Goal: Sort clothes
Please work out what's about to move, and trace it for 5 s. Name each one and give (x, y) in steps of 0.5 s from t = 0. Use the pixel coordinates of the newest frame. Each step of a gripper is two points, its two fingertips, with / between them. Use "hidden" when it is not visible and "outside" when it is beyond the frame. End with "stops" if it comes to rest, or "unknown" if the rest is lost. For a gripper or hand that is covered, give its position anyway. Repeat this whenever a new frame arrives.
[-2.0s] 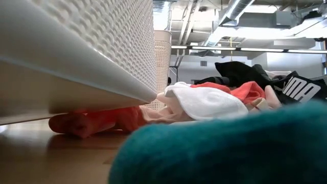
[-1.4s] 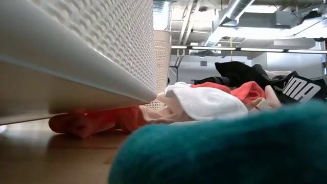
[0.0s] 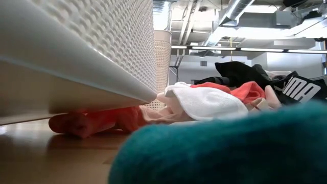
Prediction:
coral red sock: (235, 91) (235, 91) (235, 91) (234, 95) (234, 94) (232, 83) (226, 51) hidden hidden hidden hidden
robot's right gripper: outside/(289, 0) (286, 10)/(269, 20) (260, 76)/(250, 74) (253, 101)/(246, 96) (249, 98)/(249, 98) (245, 86)/(245, 86) (237, 14)/(237, 14) outside outside outside outside

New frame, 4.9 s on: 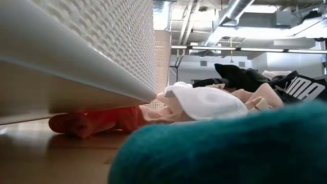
robot's right gripper: outside outside outside outside outside outside outside outside outside/(250, 7) (279, 31)/(268, 37) (299, 65)/(288, 66)

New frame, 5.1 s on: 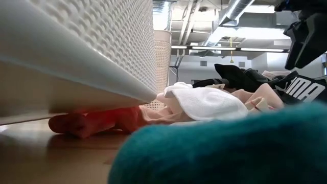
dark gray Puma boxer briefs: (294, 87) (294, 89) (294, 88) (288, 76) (282, 64) (276, 48) (274, 46) (271, 45) (262, 45) (250, 49) (276, 37)
robot's right gripper: (301, 67)/(290, 68) (310, 92)/(300, 91) (301, 90)/(300, 90) (285, 69)/(285, 69) (265, 22)/(265, 22) outside outside outside outside outside outside

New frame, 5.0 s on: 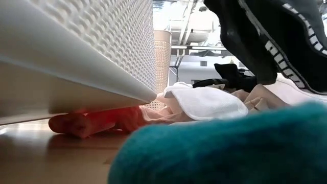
dark gray Puma boxer briefs: (276, 37) (234, 39) (201, 42) (194, 40) (187, 39) (181, 27) (174, 16) (168, 10) (163, 11) stops

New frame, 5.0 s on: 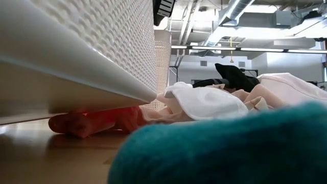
dark gray Puma boxer briefs: (162, 11) (171, 8) (180, 14) (173, 15) (171, 11) (167, 15) (156, 2) (163, 14) (165, 17) (165, 20) (165, 21)
robot's right gripper: outside outside outside outside outside outside outside outside (137, 1)/(137, 1) (136, 18)/(136, 18) (140, 30)/(139, 31)

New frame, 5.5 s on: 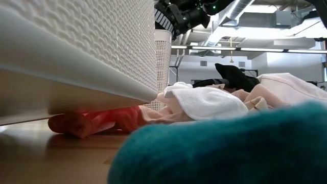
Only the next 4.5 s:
robot's right gripper: (144, 40)/(143, 44) (150, 30)/(148, 37) (158, 29)/(155, 36) (172, 15)/(168, 24) outside/(199, 5) outside outside/(259, 10) (314, 21)/(299, 33) (311, 48)/(302, 54) (287, 69)/(289, 69)

